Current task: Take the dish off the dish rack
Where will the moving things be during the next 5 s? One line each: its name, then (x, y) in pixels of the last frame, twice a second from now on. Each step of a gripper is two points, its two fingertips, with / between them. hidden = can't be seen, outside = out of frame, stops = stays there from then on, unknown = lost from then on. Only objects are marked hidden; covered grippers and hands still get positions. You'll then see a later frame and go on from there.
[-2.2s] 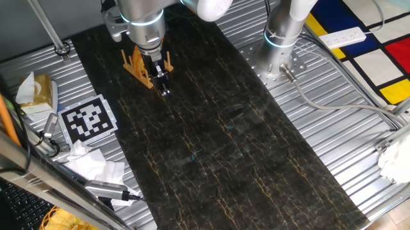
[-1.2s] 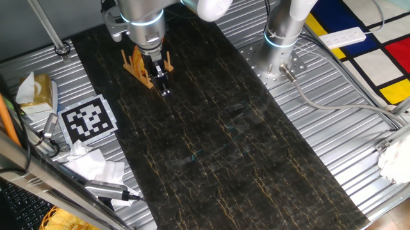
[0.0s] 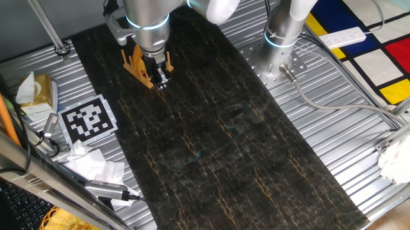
gripper: (161, 89)/(155, 80) (161, 84)/(161, 84) (161, 83)/(161, 83) (164, 78)/(164, 78) (165, 68)/(165, 68) (165, 61)/(165, 61) (161, 56)/(161, 56) (157, 56)/(157, 56) (157, 54)/(157, 54) (157, 47)/(153, 43) (154, 45)/(145, 38)

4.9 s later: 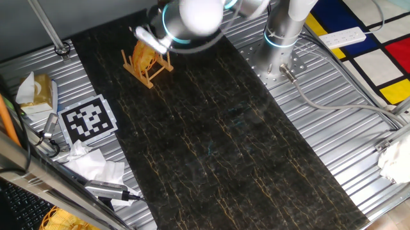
gripper: (155, 44)/(145, 38) (149, 46)/(144, 43) (152, 48)/(142, 42) (153, 51)/(142, 44) (150, 49)/(146, 46) (151, 47)/(146, 44) (149, 49)/(144, 46) (149, 47)/(146, 45) (149, 47)/(147, 46) (150, 48)/(145, 45) (151, 49)/(144, 44)

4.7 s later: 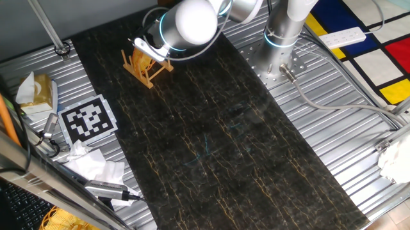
gripper: (150, 48)/(145, 45) (153, 49)/(143, 43) (153, 48)/(143, 42) (152, 48)/(143, 42) (155, 41)/(145, 35) (155, 41)/(146, 34) (155, 38)/(148, 33) (152, 38)/(147, 35) stops

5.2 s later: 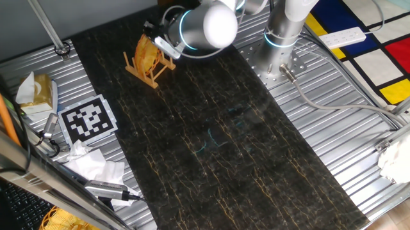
yellow oval wicker dish: (149, 54) (148, 53) (149, 51) (151, 48) (152, 46) (153, 44) (154, 41) (154, 40) (157, 39) (160, 48) (164, 60)
gripper: (149, 38)/(148, 37) (148, 37)/(146, 36) (148, 37)/(147, 36) (150, 33)/(149, 32) (150, 32)/(148, 31) (151, 30)/(149, 29) (154, 29)/(153, 28) (154, 27)/(153, 26) (156, 24)/(155, 23) (159, 29)/(158, 28) (161, 29)/(160, 27)

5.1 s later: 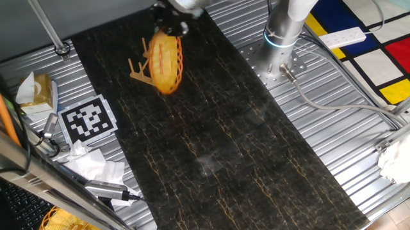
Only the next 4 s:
yellow oval wicker dish: (165, 63) (165, 74) (163, 83) (160, 94) (158, 104) (157, 113) stops
gripper: (161, 31)/(159, 29) (157, 44)/(156, 43) (155, 59)/(154, 58) (155, 68)/(155, 67) (158, 76)/(157, 75) (160, 79)/(158, 77) (162, 79)/(157, 74) (165, 77)/(153, 67) (163, 75)/(154, 67)

